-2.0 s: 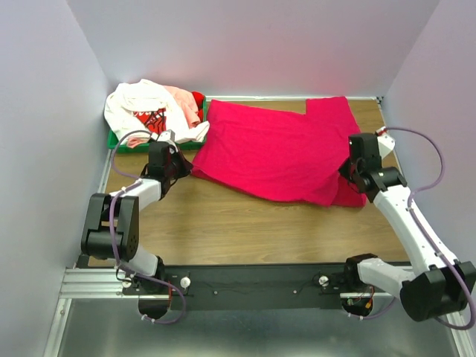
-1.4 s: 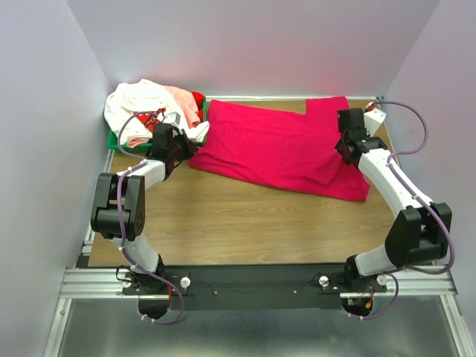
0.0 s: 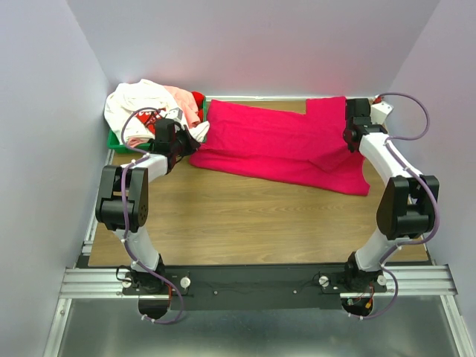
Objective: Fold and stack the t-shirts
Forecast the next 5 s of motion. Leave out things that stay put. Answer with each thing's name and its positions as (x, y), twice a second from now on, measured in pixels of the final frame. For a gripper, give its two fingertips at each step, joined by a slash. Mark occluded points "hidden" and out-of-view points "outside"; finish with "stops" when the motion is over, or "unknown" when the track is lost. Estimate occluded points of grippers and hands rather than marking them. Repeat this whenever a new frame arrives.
crimson t-shirt: (284, 145) (284, 145) (284, 145) (284, 146) (286, 149) (292, 161) (294, 170) (292, 172) stops
robot's left gripper: (199, 144)/(199, 144) (195, 144)/(206, 141) (194, 154)/(205, 152) (190, 158)/(200, 156) (189, 166)/(200, 164) (202, 167)/(213, 167) (218, 175)/(229, 174) (215, 180)/(225, 180) (211, 184)/(221, 183) stops
robot's right gripper: (362, 143)/(362, 143) (351, 132)/(371, 143) (286, 149)/(308, 154) (274, 166)/(294, 169) (277, 174)/(298, 178) (283, 191)/(303, 196) (295, 201)/(318, 208) (321, 193)/(343, 204) (332, 196)/(346, 204) (334, 199)/(340, 202) (337, 199)/(337, 199)

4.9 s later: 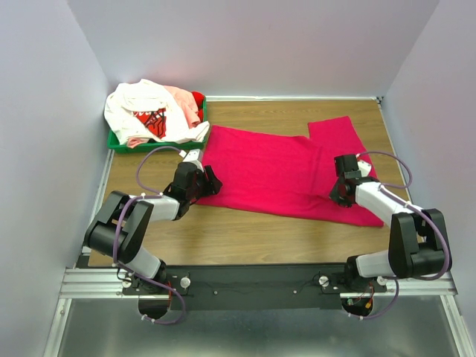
crimson t-shirt: (291, 173) (291, 173) (291, 173) (291, 173) (291, 173) (291, 173) (296, 187) (297, 196) stops
robot's left gripper: (211, 184)/(221, 183) (212, 183)/(222, 182) (212, 183)/(222, 182) (212, 183)/(222, 182) (213, 176)/(223, 174) (227, 176)/(237, 176) (229, 186)/(240, 186) (231, 208)/(242, 208) (226, 192)/(237, 192) (211, 150)/(222, 150) (207, 141)/(218, 140)
robot's right gripper: (337, 200)/(337, 200) (334, 185)/(334, 185) (329, 177)/(329, 177) (322, 174)/(324, 174) (312, 162)/(328, 169) (310, 178)/(329, 187) (313, 188)/(331, 201) (320, 203)/(338, 219) (328, 167)/(349, 181) (328, 129)/(344, 138) (342, 129)/(355, 136)

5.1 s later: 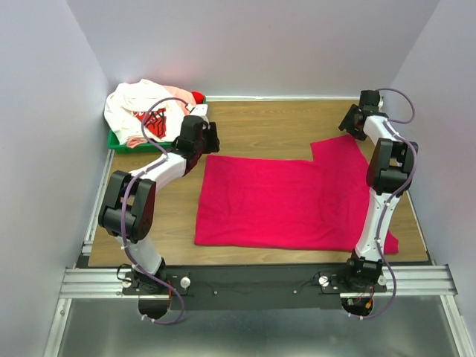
robot's left gripper: (207, 141)/(218, 141) (206, 143)/(216, 143) (205, 144)/(215, 144) (205, 144)/(215, 144) (205, 144)/(215, 144) (203, 144)/(214, 145) (209, 140)/(218, 140) (214, 142)/(222, 143) (215, 146)/(219, 147) (218, 146)/(219, 146) (222, 145)/(222, 145)
robot's right gripper: (342, 130)/(354, 137) (342, 132)/(353, 137) (344, 130)/(354, 136) (345, 130)/(356, 135) (347, 131)/(355, 135) (351, 134)/(351, 134) (368, 141)/(368, 141) stops

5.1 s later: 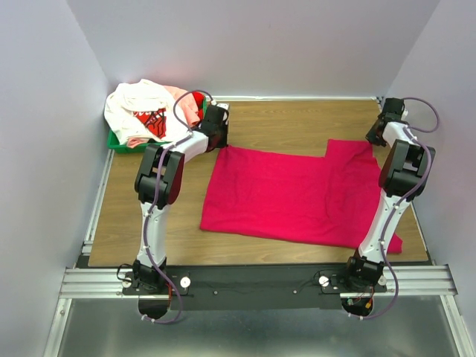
crimson t-shirt: (302, 194) (300, 187) (297, 183) (296, 188) (295, 195) stops
robot's left gripper: (223, 143)/(223, 143) (229, 122)/(229, 122) (220, 126)/(220, 126) (218, 127)/(218, 127) (210, 147)/(210, 147) (205, 156)/(205, 156) (194, 168)/(204, 168) (197, 164)/(207, 164) stops
robot's right gripper: (371, 142)/(371, 142) (376, 130)/(376, 130) (381, 129)/(381, 129) (376, 155)/(376, 155) (376, 171)/(376, 171) (379, 182)/(379, 182) (373, 178)/(388, 190) (339, 171)/(352, 178) (335, 181)/(346, 187) (340, 187)/(341, 188) (342, 191)/(342, 191)

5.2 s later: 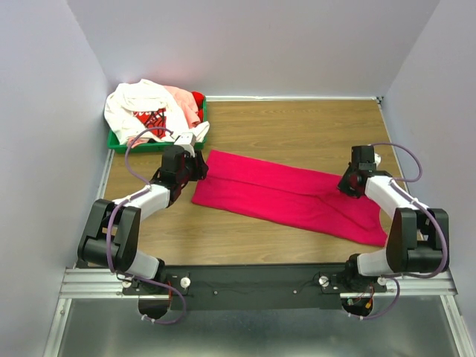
crimson t-shirt: (292, 198) (292, 198) (292, 198) (291, 199) (291, 199) (292, 199) (297, 189) (296, 183) (295, 182) (295, 182) (294, 178)
robot's left gripper: (199, 166)/(208, 167) (199, 166)/(208, 167) (200, 167)/(209, 167) (200, 167)/(209, 167) (208, 164)/(216, 165) (252, 162)/(258, 164) (250, 173)/(255, 174) (247, 191)/(253, 193) (249, 187)/(255, 188) (244, 192)/(250, 194) (255, 209)/(261, 212)
robot's right gripper: (342, 190)/(342, 190) (324, 194)/(324, 194) (319, 206)/(319, 206) (317, 215)/(319, 216) (315, 198)/(332, 205) (323, 183)/(338, 192) (326, 172)/(340, 182) (314, 139)/(328, 146) (316, 130)/(331, 137) (315, 152)/(331, 159) (309, 139)/(324, 146)

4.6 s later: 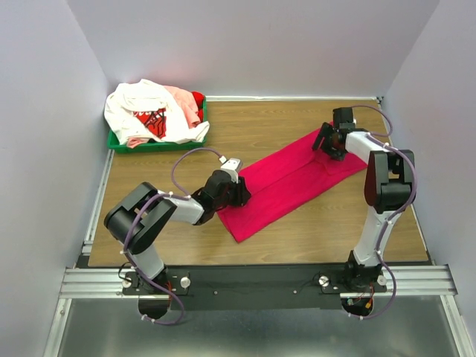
crimson t-shirt: (295, 182) (293, 177) (287, 175) stops
robot's left gripper: (244, 193)/(251, 195) (262, 217)/(267, 220) (274, 230)/(279, 233) (273, 227)/(278, 230) (256, 213)/(262, 216) (242, 221)/(248, 223) (236, 222)/(243, 223) (235, 221)/(241, 223) (235, 227)/(241, 229) (235, 231)/(241, 233) (237, 235)/(243, 237)
robot's right gripper: (314, 150)/(330, 158) (305, 135)/(320, 142) (283, 128)/(298, 133) (275, 131)/(291, 135) (295, 157)/(315, 161) (297, 215)/(315, 221) (303, 242)/(316, 247) (307, 250)/(312, 252) (306, 249)/(307, 249) stops

